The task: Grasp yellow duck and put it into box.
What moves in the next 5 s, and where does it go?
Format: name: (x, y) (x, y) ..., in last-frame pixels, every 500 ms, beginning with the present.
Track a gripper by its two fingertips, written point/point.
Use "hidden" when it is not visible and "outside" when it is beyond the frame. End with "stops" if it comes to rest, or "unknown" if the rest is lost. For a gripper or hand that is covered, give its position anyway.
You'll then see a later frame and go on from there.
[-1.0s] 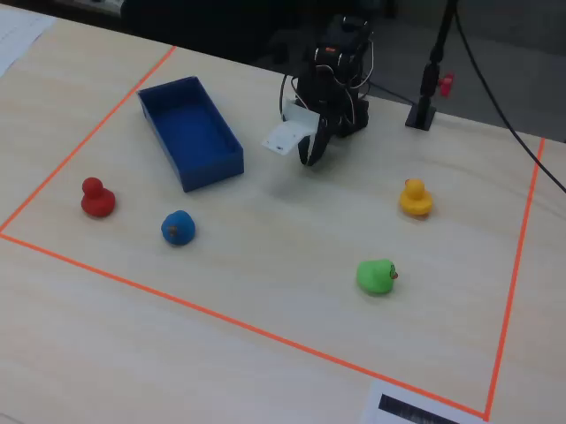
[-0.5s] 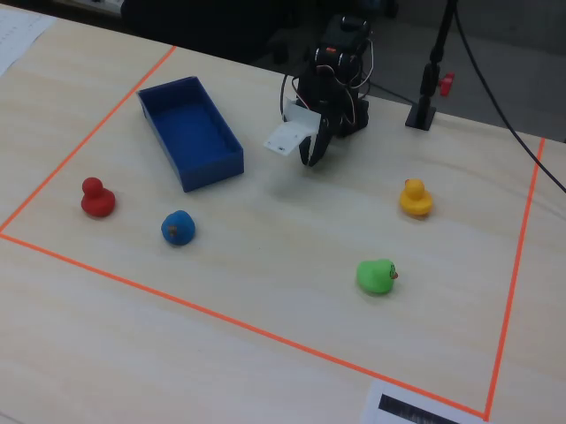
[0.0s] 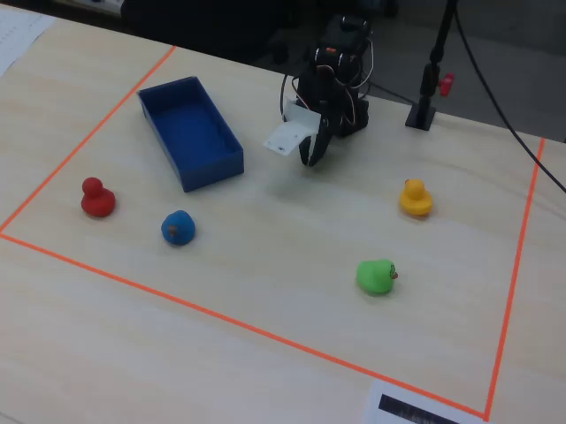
yellow rubber duck: (416, 199) (416, 199) (416, 199) (416, 199) (416, 199) (416, 199) (416, 199) (416, 199) (416, 199) (409, 195) (323, 166)
gripper: (307, 166)/(307, 166) (307, 166)/(307, 166) (308, 159)/(308, 159) (329, 126)/(367, 132) (369, 159)/(418, 162) (381, 166)/(427, 169) (387, 173)/(433, 177) (394, 179)/(440, 183) (400, 189)/(444, 193) (405, 198)/(414, 199) (357, 168)/(363, 169)

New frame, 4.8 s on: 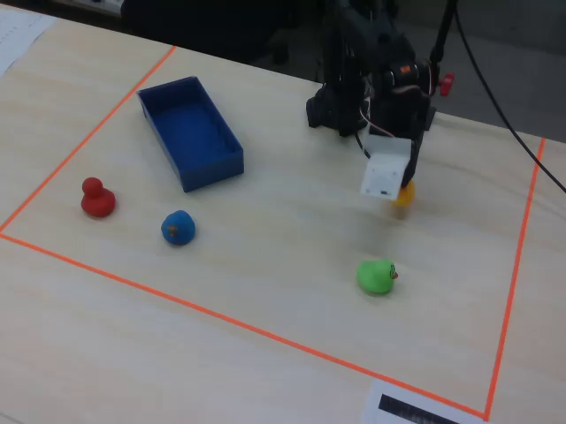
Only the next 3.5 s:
yellow rubber duck: (400, 189) (208, 131) (155, 59) (171, 77) (180, 96) (187, 113) stops
gripper: (394, 189)/(399, 190) (209, 127)/(213, 130) (157, 54)/(155, 57) (172, 71)/(171, 74) (187, 93)/(187, 100) (178, 94)/(175, 107) (294, 137)/(294, 137) (302, 163)/(302, 163)

